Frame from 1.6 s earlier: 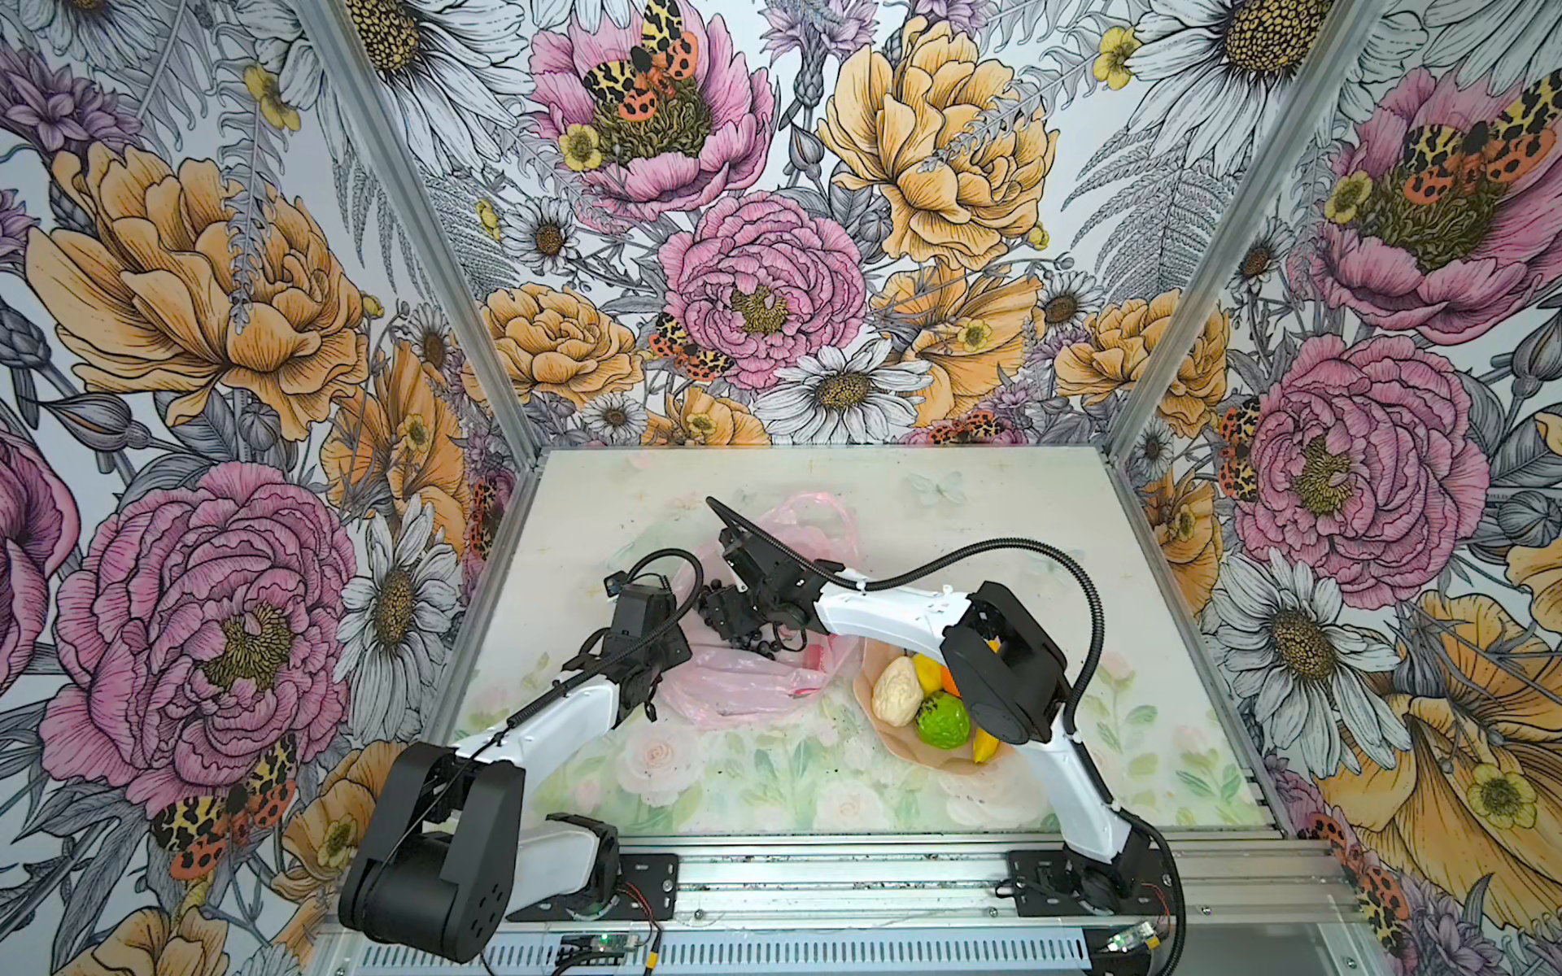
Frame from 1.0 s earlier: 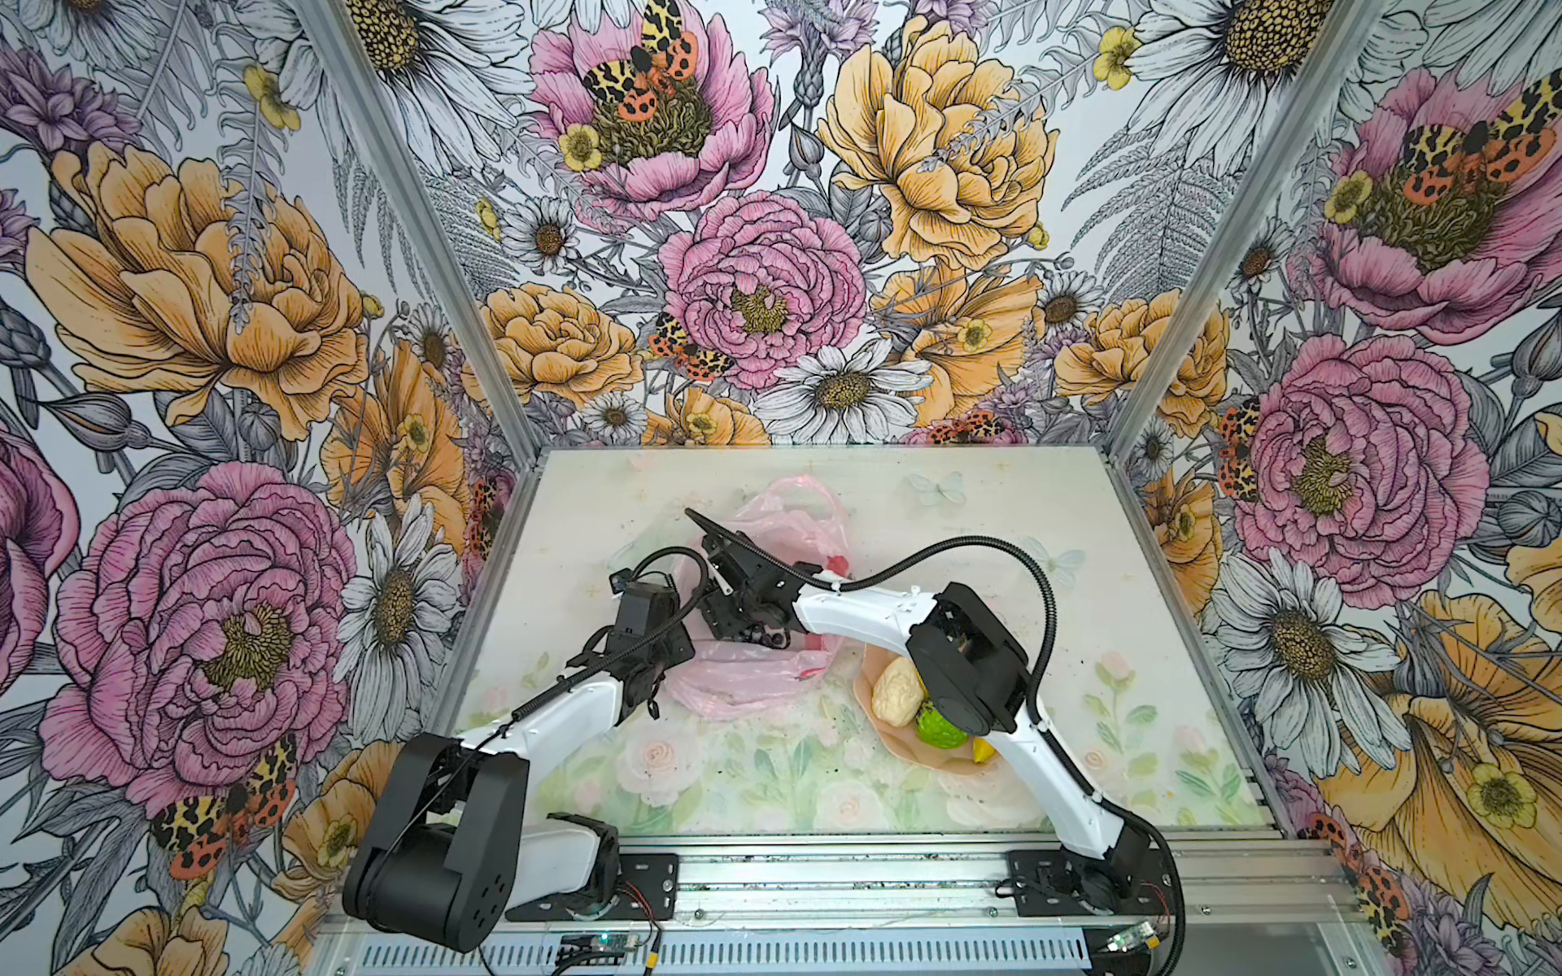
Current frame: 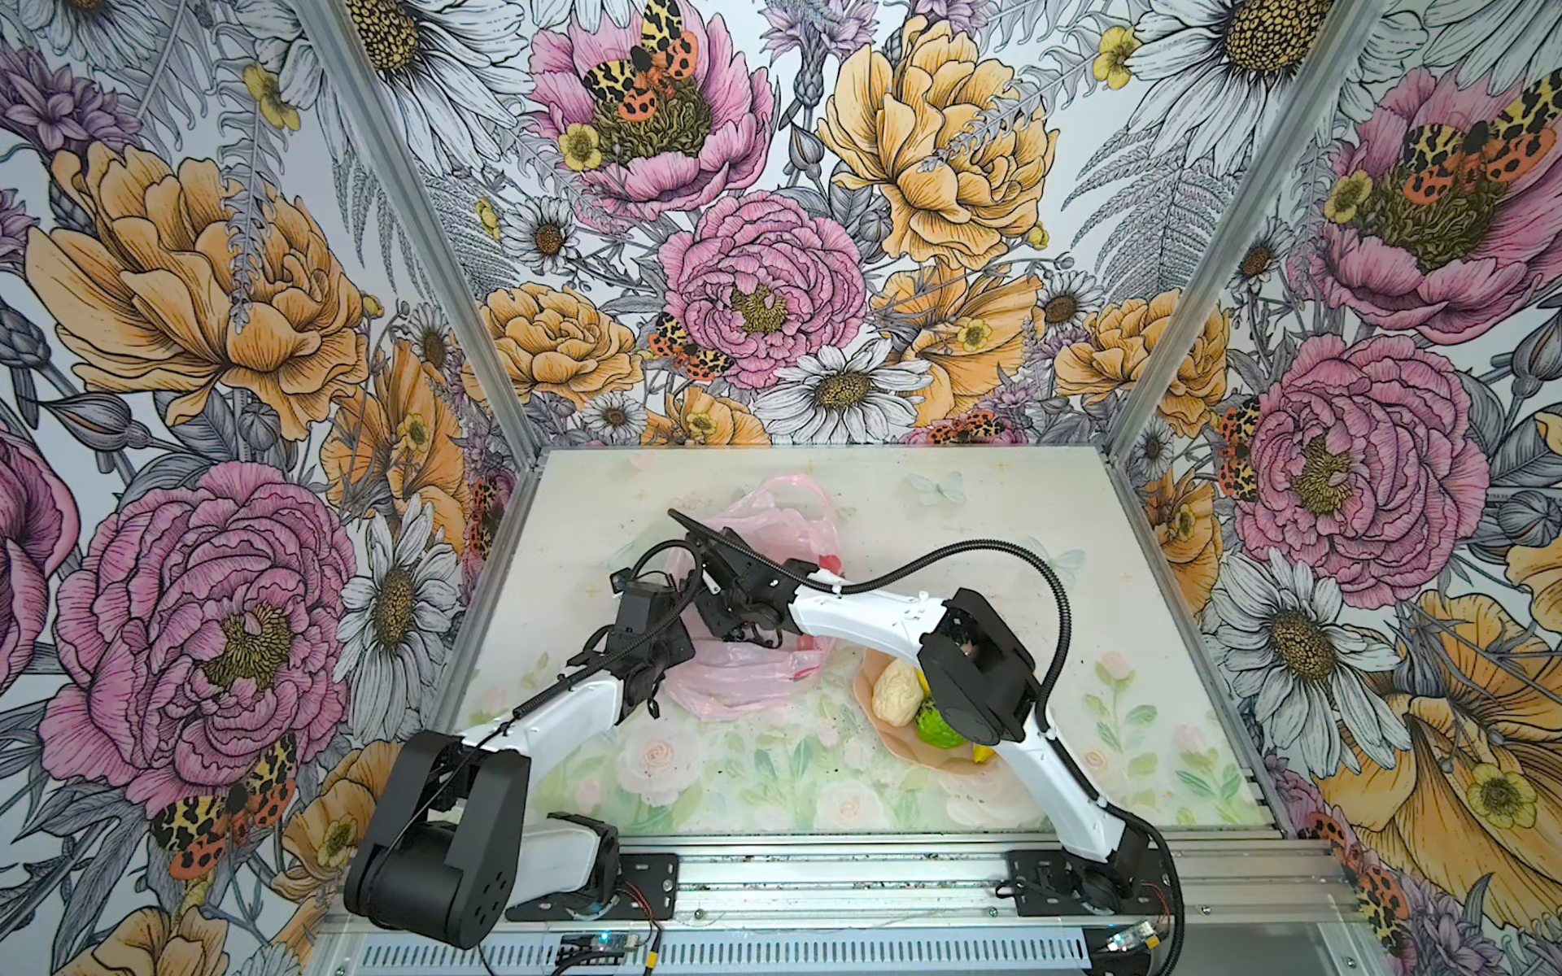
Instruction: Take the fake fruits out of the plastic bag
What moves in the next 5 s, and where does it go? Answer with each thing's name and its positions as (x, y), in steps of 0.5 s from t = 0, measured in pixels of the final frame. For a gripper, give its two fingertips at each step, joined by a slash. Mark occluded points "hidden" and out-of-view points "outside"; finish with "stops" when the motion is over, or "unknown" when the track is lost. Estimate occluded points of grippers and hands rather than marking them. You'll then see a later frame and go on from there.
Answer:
bunch of dark grapes: (737, 617) (738, 615) (743, 609) (760, 591) (776, 590) (836, 627) (896, 664) (920, 689) (943, 720) (946, 733) (945, 739)
yellow banana: (993, 705) (993, 705) (993, 705) (993, 705) (993, 705) (993, 705) (993, 705) (994, 692) (996, 672) stops
robot's left gripper: (665, 635)/(669, 634) (656, 631)/(659, 630) (655, 640)/(658, 638) (637, 638)/(639, 637) stops
robot's right gripper: (702, 605)/(718, 595) (708, 603)/(725, 591) (722, 600)/(744, 588) (742, 581)/(764, 571) (751, 574)/(772, 559) (832, 606)/(852, 585) (874, 659)/(890, 636) (909, 687)/(919, 662) (930, 720)/(938, 692) (932, 735)/(938, 703) (927, 735)/(933, 701)

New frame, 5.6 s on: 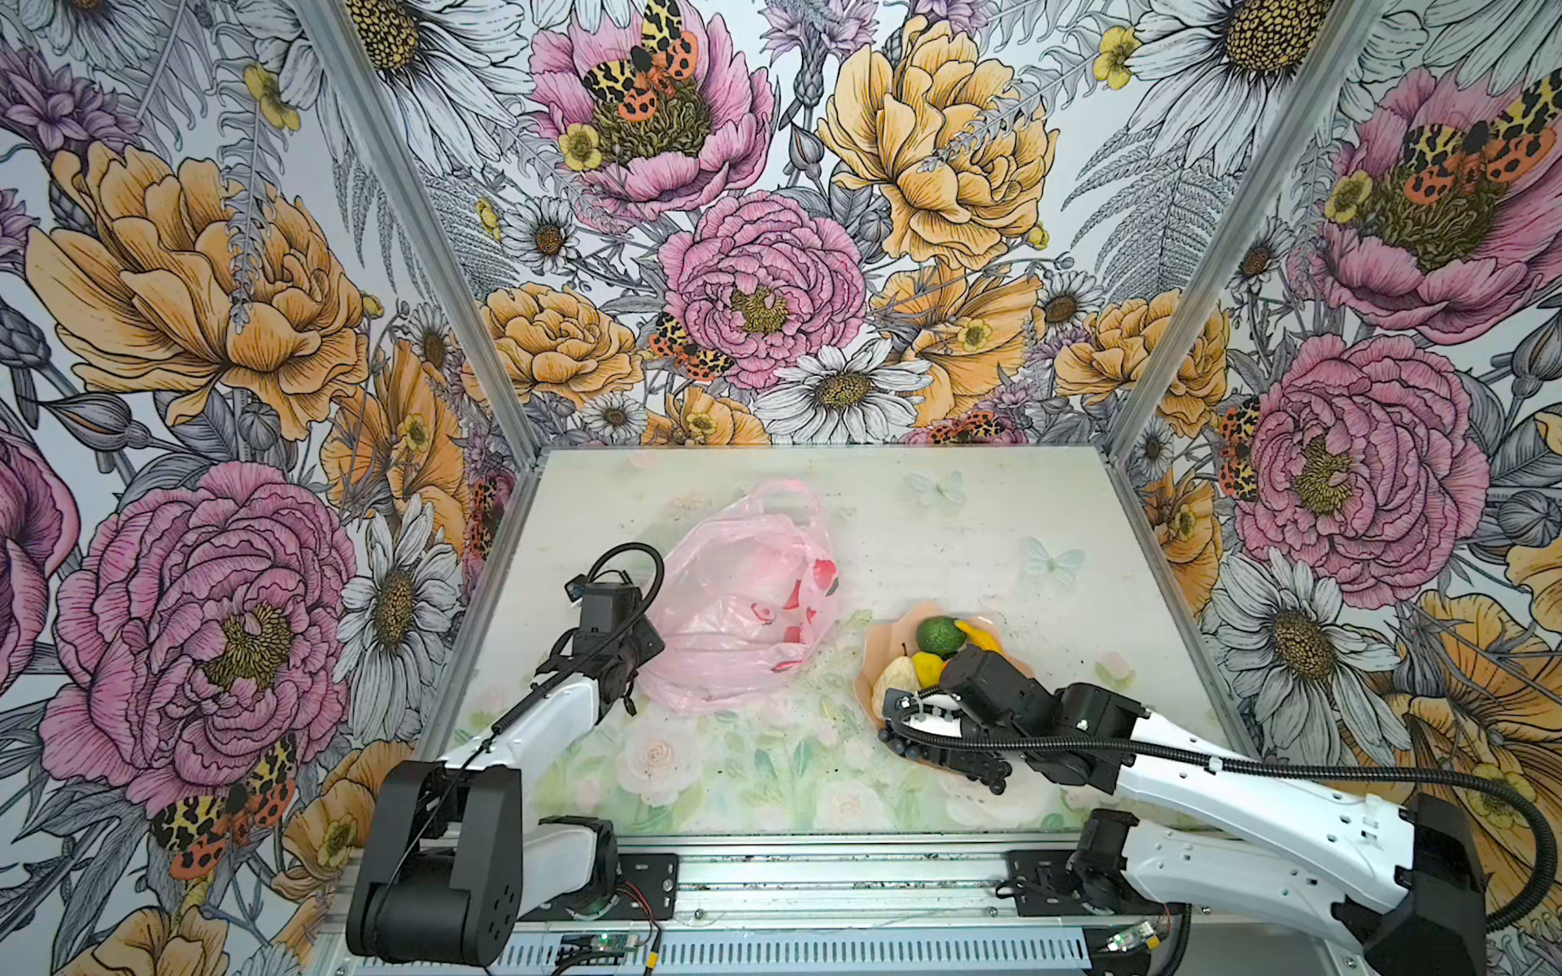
robot's right gripper: (929, 743)/(936, 700) (937, 751)/(946, 694) (948, 755)/(958, 687) (951, 753)/(964, 678) (955, 732)/(976, 658) (962, 749)/(974, 674) (979, 747)/(987, 672) (977, 745)/(985, 671) (973, 743)/(982, 669) (1002, 766)/(1010, 690) (1012, 761)/(1023, 711)

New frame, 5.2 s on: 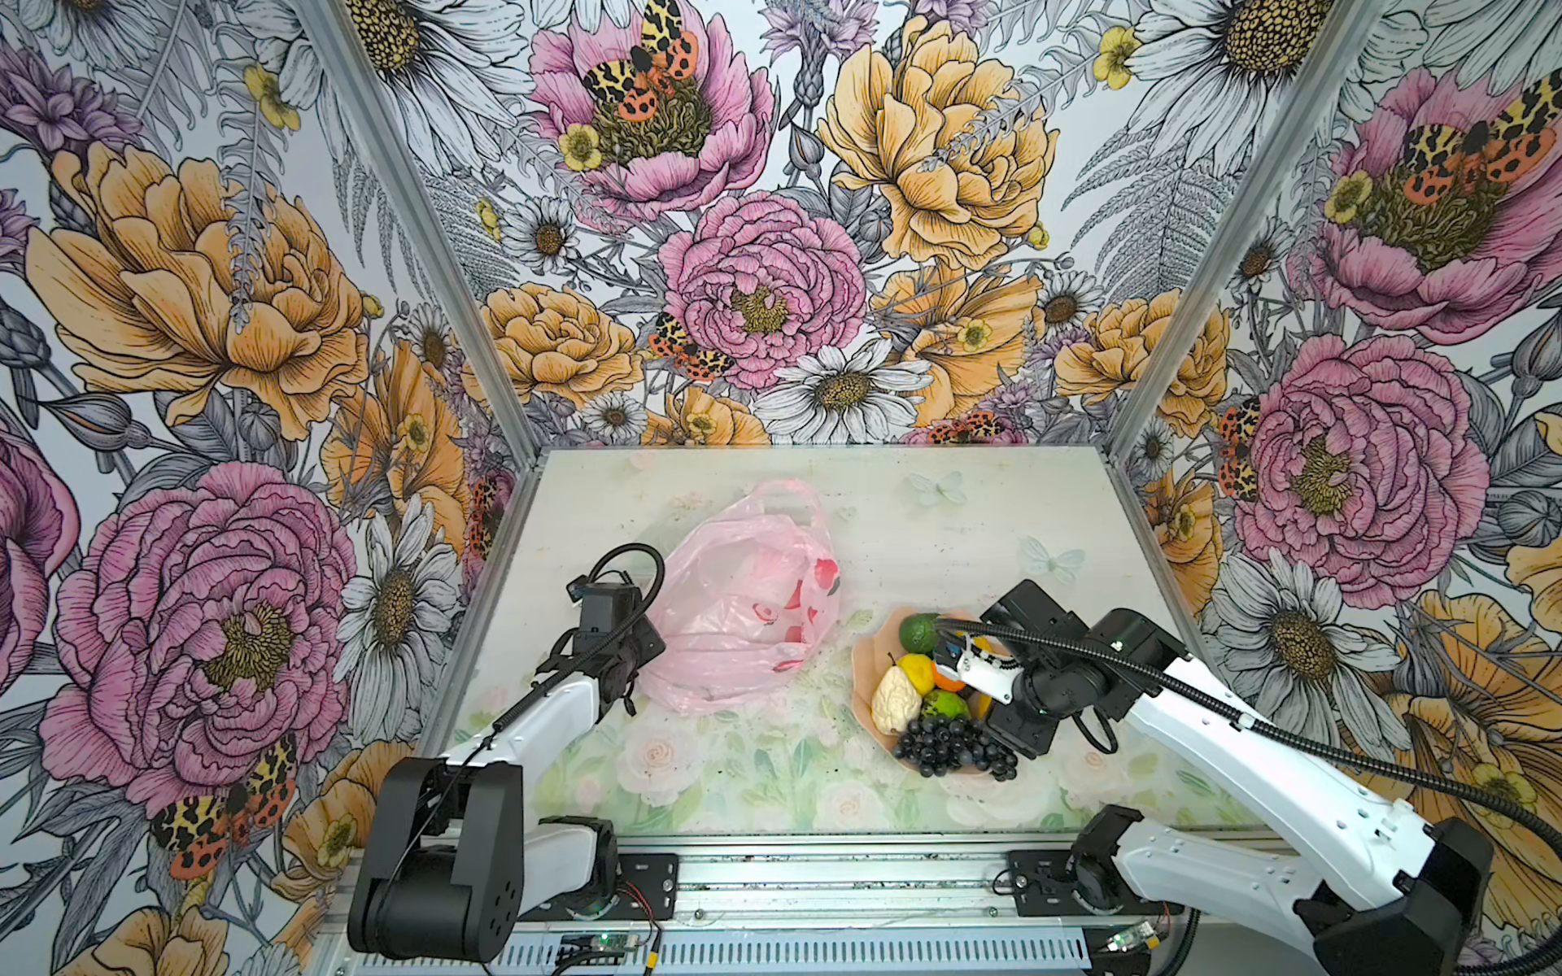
robot's right gripper: (992, 735)/(1010, 695) (991, 617)/(1027, 602) (1017, 717)/(1050, 724) (1000, 733)/(1025, 744) (997, 731)/(1016, 740) (1001, 736)/(1018, 746) (1000, 737)/(1017, 748) (1007, 725)/(1034, 742) (989, 757)/(1030, 777) (984, 764)/(1022, 780) (979, 756)/(1007, 765)

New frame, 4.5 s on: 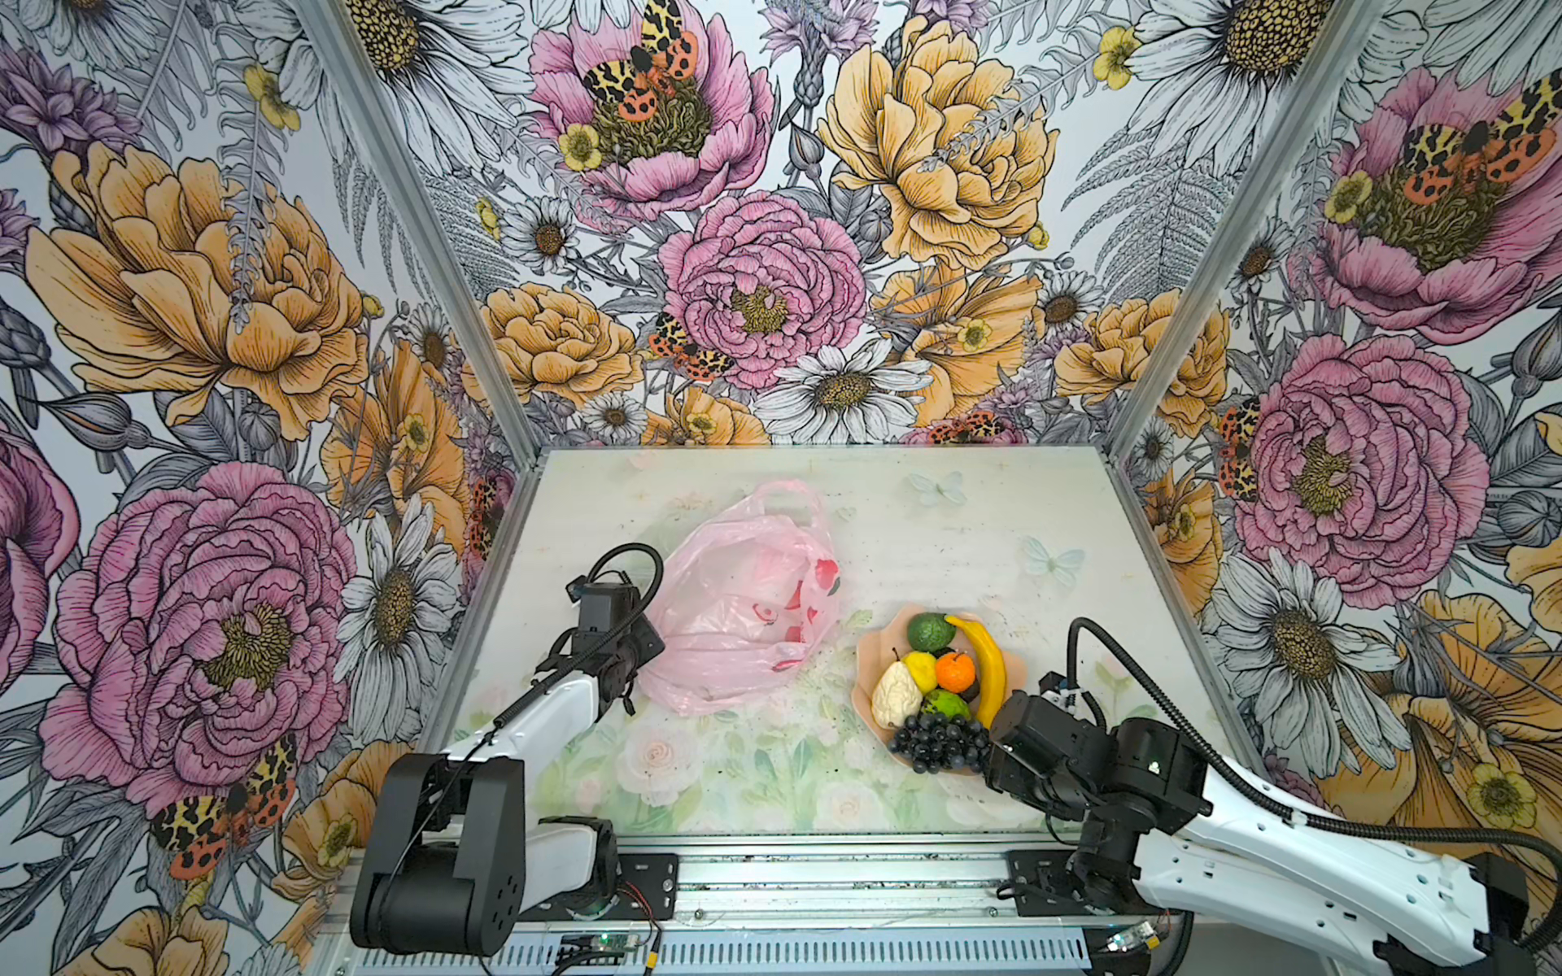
pink plastic bag: (739, 603) (739, 603) (739, 603) (739, 603) (739, 603) (739, 603) (739, 603) (739, 603) (739, 603) (791, 576) (835, 508)
robot's left gripper: (636, 638)/(637, 637) (637, 639)/(637, 638) (637, 639)/(637, 638) (637, 639)/(637, 638) (637, 639)/(637, 638) (637, 639)/(637, 638) (637, 639)/(637, 638) (637, 639)/(637, 638) (637, 640)/(638, 640) (690, 590)/(691, 589) (738, 495)/(747, 491)
robot's right gripper: (984, 764)/(1022, 780) (979, 756)/(1007, 765) (988, 744)/(998, 747) (984, 729)/(1007, 734) (979, 729)/(1000, 735) (975, 730)/(989, 734) (981, 721)/(983, 721) (989, 672)/(991, 672) (985, 694)/(1019, 699) (1002, 665)/(1070, 688) (981, 676)/(1031, 715)

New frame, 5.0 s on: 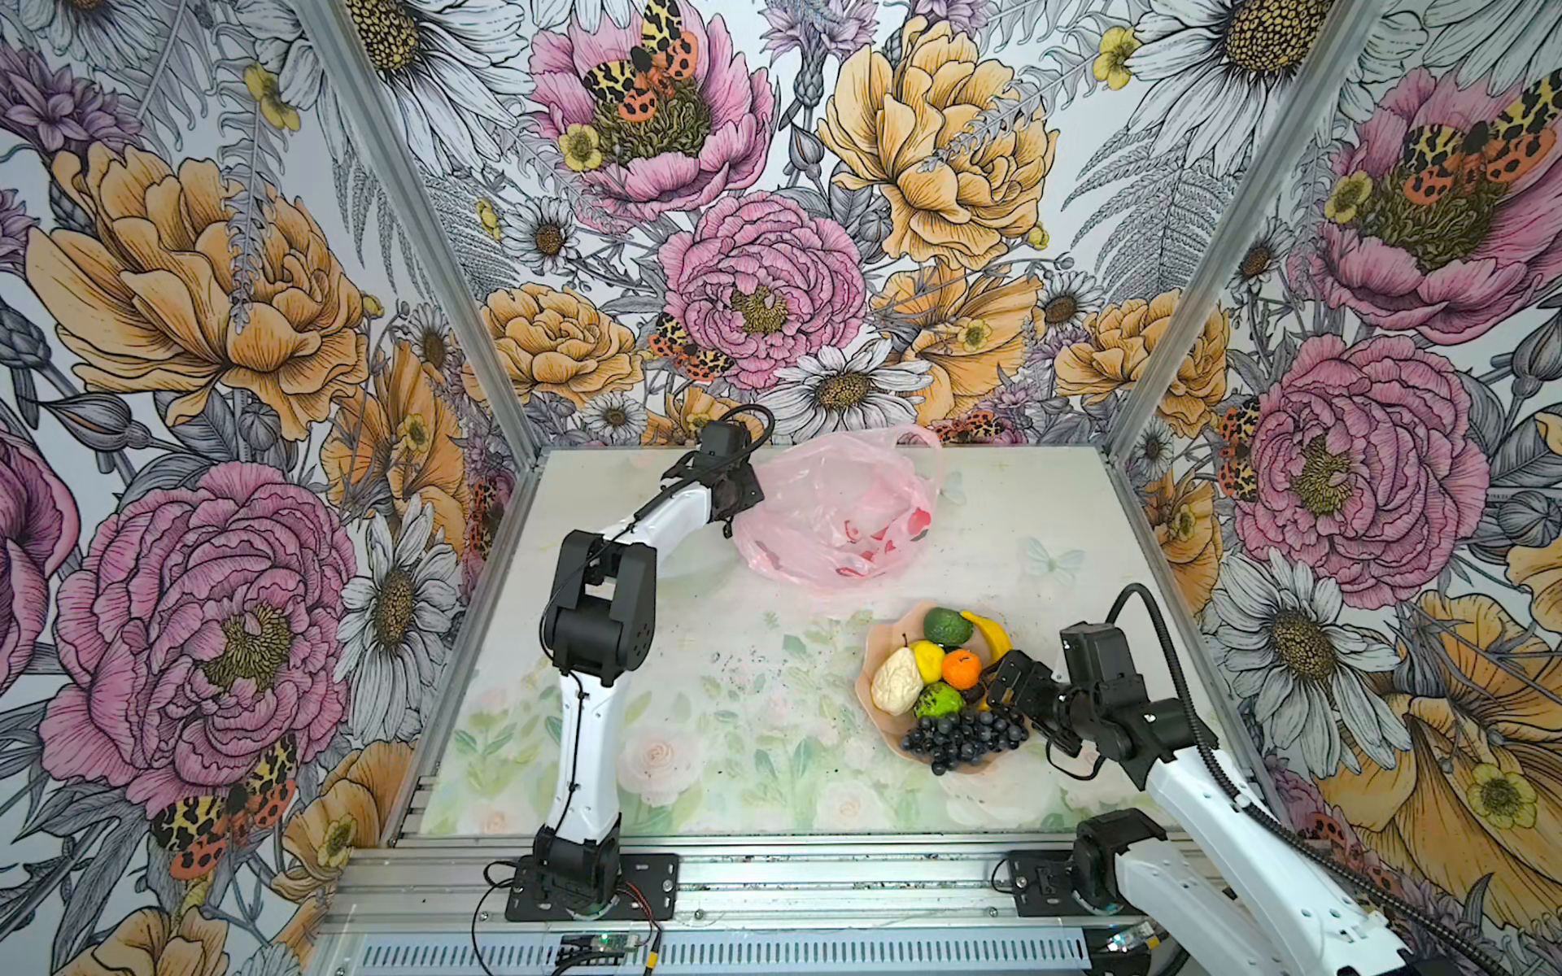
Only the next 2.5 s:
bunch of dark grapes: (964, 734) (931, 722) (898, 710) (879, 703) stops
peach-colored bowl: (942, 688) (905, 679) (869, 669) (847, 664) stops
yellow banana: (996, 659) (954, 646) (913, 633) (888, 625) stops
small orange: (962, 669) (921, 658) (881, 648) (857, 642) stops
dark green avocado: (947, 627) (904, 621) (861, 614) (835, 610) stops
yellow lemon: (925, 659) (886, 653) (846, 648) (823, 644) stops
cream pear: (896, 681) (860, 679) (824, 677) (803, 676) stops
bumpy green fruit: (937, 703) (902, 695) (868, 688) (847, 683) stops
robot's left gripper: (738, 495)/(747, 492) (712, 503)/(761, 487) (643, 545)/(698, 520) (614, 584)/(669, 555) (572, 579)/(632, 554) (570, 588)/(631, 575)
robot's right gripper: (981, 676)/(1031, 715) (952, 659)/(995, 697) (893, 647)/(936, 677) (898, 623)/(942, 652) (1021, 568)/(1079, 596) (1027, 582)/(1089, 593)

